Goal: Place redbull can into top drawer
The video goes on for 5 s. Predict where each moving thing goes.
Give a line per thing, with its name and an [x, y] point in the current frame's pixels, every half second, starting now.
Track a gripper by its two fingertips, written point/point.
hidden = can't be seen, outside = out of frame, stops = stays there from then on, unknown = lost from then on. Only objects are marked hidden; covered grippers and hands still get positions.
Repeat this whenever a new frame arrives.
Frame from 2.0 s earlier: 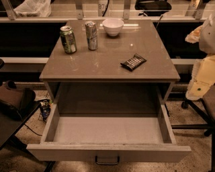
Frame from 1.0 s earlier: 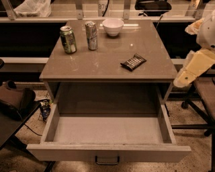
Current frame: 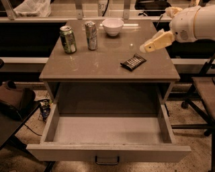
robot gripper: [141, 49]/[167, 10] [130, 48]/[155, 9] [127, 47]/[152, 9] [113, 44]/[136, 16] [100, 42]/[121, 18] [92, 42]/[112, 19] [88, 41]/[107, 19] [80, 39]/[99, 19] [77, 38]/[94, 21] [76, 36]/[90, 23] [76, 34]/[86, 25]

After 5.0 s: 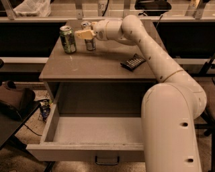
slim silver Red Bull can: [88, 36] [88, 33] [90, 25] [105, 29] [121, 46] [131, 67] [121, 76] [102, 96] [94, 109] [93, 111] [93, 111]
robot gripper: [76, 34]/[86, 25] [75, 31]/[83, 23] [76, 23]/[84, 14] [90, 27]/[97, 17] [105, 46]/[111, 34] [116, 69]/[120, 57] [106, 78]/[110, 66] [90, 99]/[92, 88] [83, 112]/[85, 101] [82, 114]/[85, 103] [83, 118]/[86, 101]

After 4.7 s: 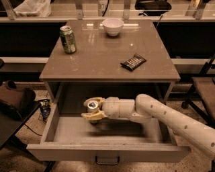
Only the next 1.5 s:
robot gripper: [82, 115]/[85, 104] [83, 120]/[87, 99] [84, 124]/[90, 94] [85, 127]/[91, 90]

